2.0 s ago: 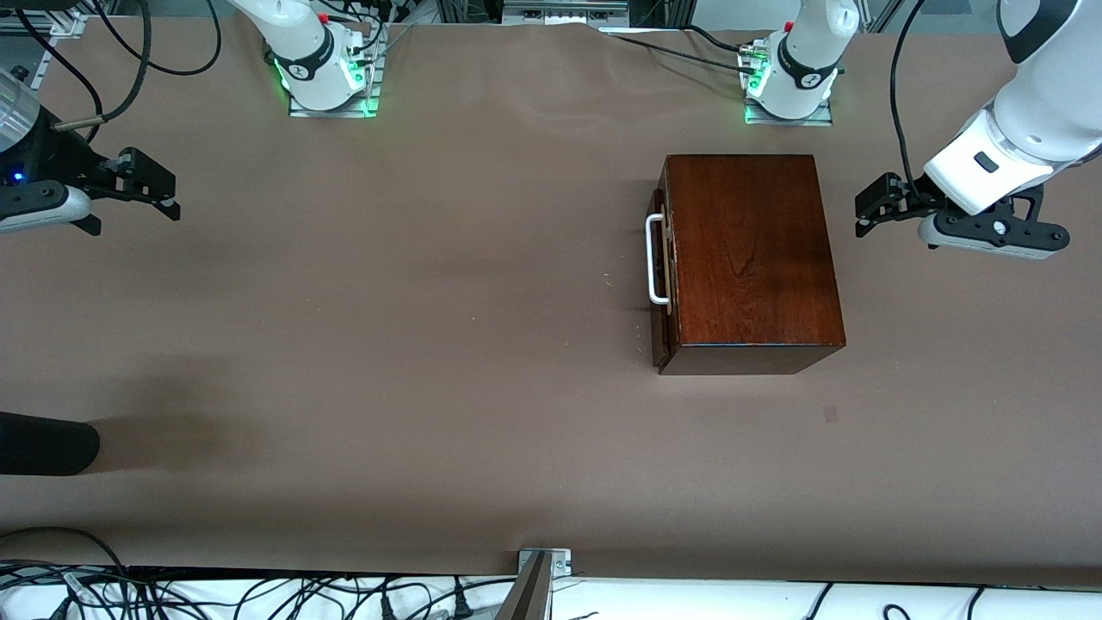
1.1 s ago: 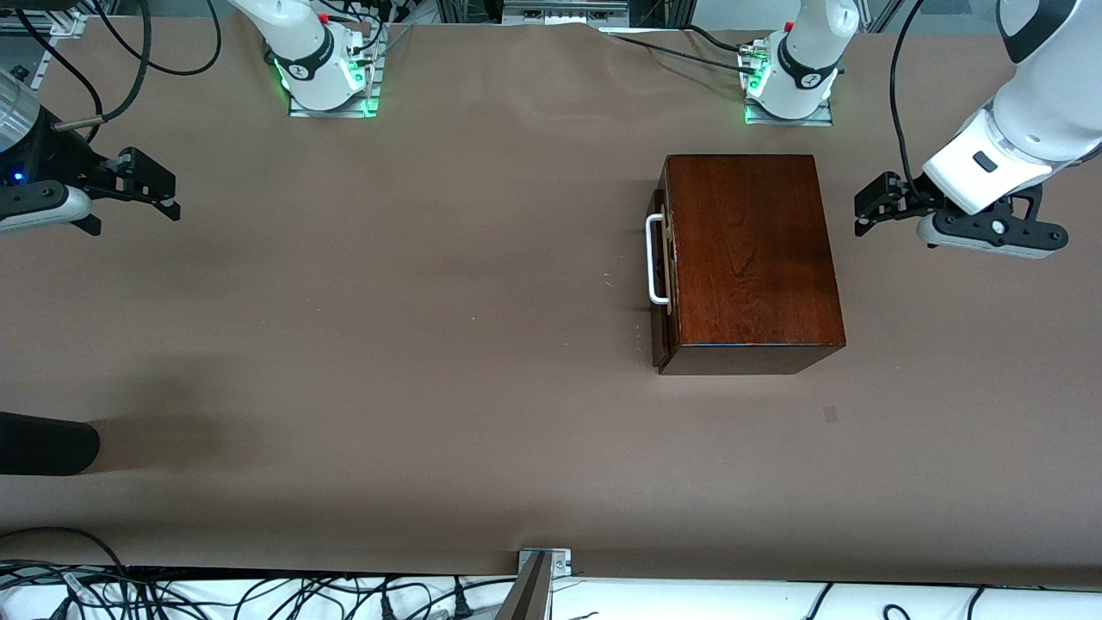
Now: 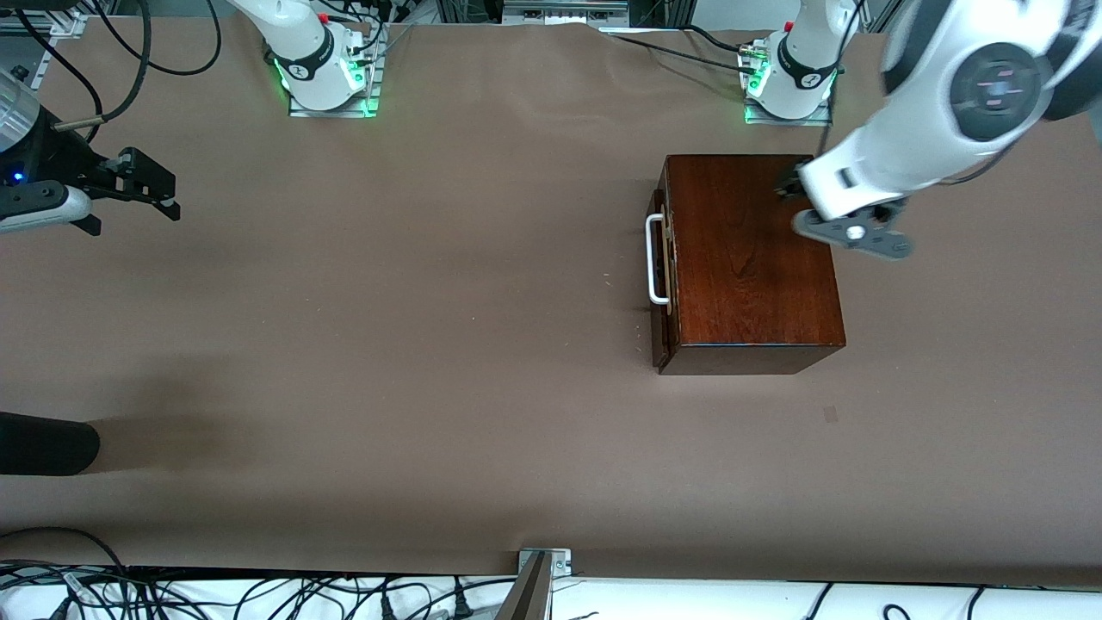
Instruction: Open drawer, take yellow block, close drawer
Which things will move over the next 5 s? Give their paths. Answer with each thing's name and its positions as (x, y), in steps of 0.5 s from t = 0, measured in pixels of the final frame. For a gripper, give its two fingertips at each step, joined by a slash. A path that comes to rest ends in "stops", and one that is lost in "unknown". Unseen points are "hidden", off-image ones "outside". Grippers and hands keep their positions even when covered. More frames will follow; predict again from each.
robot's left gripper: (787, 194)/(847, 212) (664, 211)/(720, 226) (610, 216)/(660, 221) (607, 234)/(656, 237) (610, 238)/(659, 241) (619, 250)/(668, 252) (617, 256)/(664, 256) (614, 256)/(662, 256) (610, 255)/(655, 253) (602, 257)/(647, 255) (585, 260)/(630, 257)

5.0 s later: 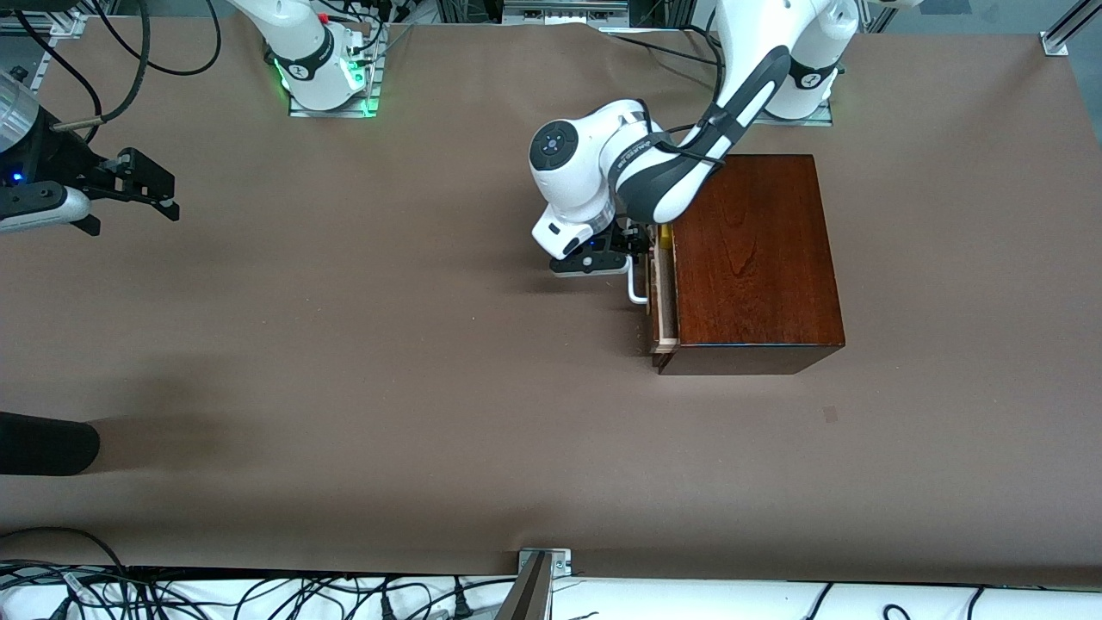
wooden drawer with white handle: (718, 263) (700, 263) (688, 263) stops
yellow block: (673, 231) (657, 231) (645, 231) stops
robot's left gripper: (586, 260)/(631, 257) (568, 260)/(613, 257) (556, 259)/(602, 257) (553, 261)/(599, 257) (548, 258)/(595, 255) (557, 252)/(607, 249) (651, 238)/(715, 235) (782, 254)/(850, 256) (888, 241)/(955, 240) (900, 235)/(966, 235) (898, 234)/(964, 234)
robot's right gripper: (101, 228)/(173, 215) (101, 228)/(173, 215) (100, 228)/(173, 215) (100, 228)/(172, 215) (99, 228)/(171, 215) (98, 228)/(171, 216) (98, 228)/(171, 216) (106, 228)/(178, 215) (184, 233)/(253, 210) (370, 234)/(422, 197) (562, 223)/(590, 181)

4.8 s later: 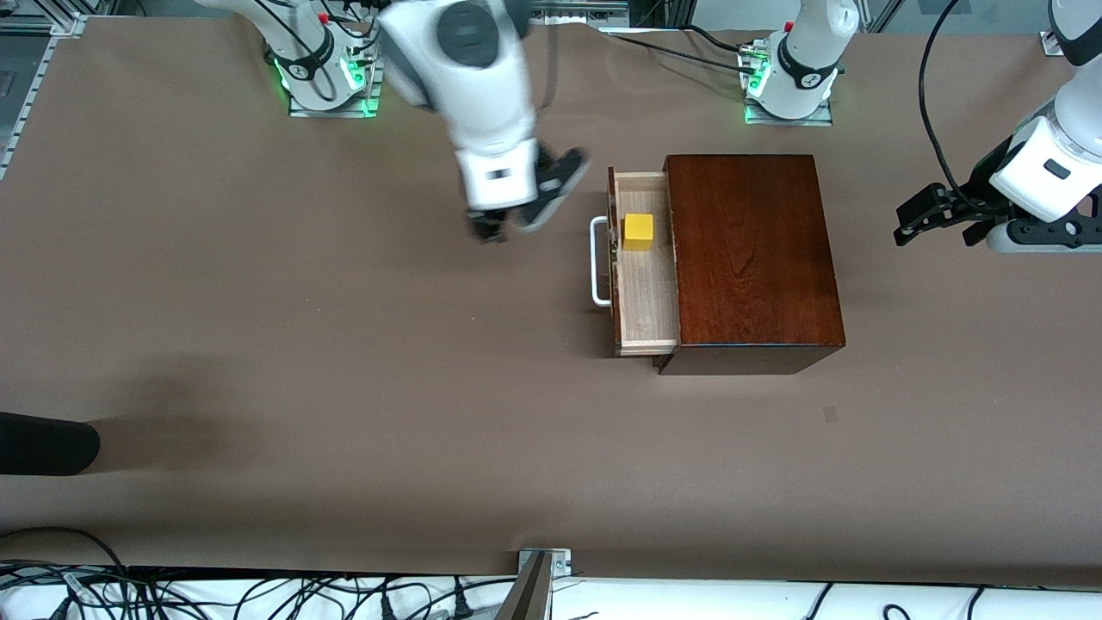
yellow block: (637, 231) (637, 231) (637, 231) (637, 231) (637, 230) (639, 227) (620, 236) (553, 269) (459, 313) (336, 353) (296, 334)
robot's left gripper: (901, 235)/(967, 235) (894, 232)/(960, 233) (894, 232)/(960, 233) (893, 232)/(959, 233) (892, 230)/(958, 231) (892, 230)/(958, 231) (891, 228)/(957, 229) (887, 226)/(952, 227) (831, 190)/(895, 208) (710, 151)/(745, 200) (617, 148)/(638, 202)
robot's right gripper: (497, 239)/(533, 198) (622, 229)/(639, 188) (628, 239)/(637, 198) (636, 244)/(642, 204) (635, 247)/(639, 209) (635, 244)/(638, 222) (644, 237)/(647, 214) (599, 237)/(609, 211) (432, 334)/(460, 308) (313, 360)/(346, 339) (262, 337)/(294, 324)

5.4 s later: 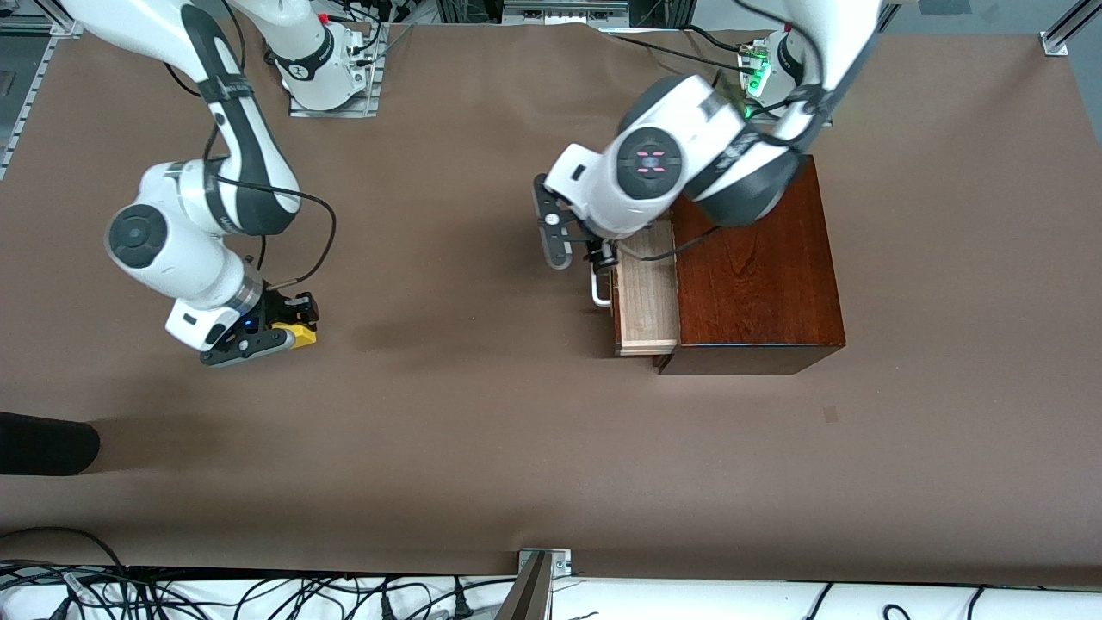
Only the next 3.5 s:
wooden drawer with white handle: (680, 263) (680, 263) (698, 263) (718, 263) (730, 263) stops
yellow block: (300, 331) (311, 319) (314, 307) (315, 300) stops
robot's left gripper: (583, 204)/(595, 256) (575, 223)/(570, 270) (601, 225)/(598, 273) (647, 232)/(645, 281) (649, 234)/(647, 284) (675, 245)/(686, 301) (786, 271)/(820, 329) (876, 278)/(937, 323)
robot's right gripper: (280, 335)/(309, 327) (296, 320)/(323, 316) (302, 308)/(327, 306) (304, 300)/(329, 298) (295, 302)/(334, 297) (253, 306)/(302, 298) (163, 271)/(225, 261) (133, 252)/(199, 242)

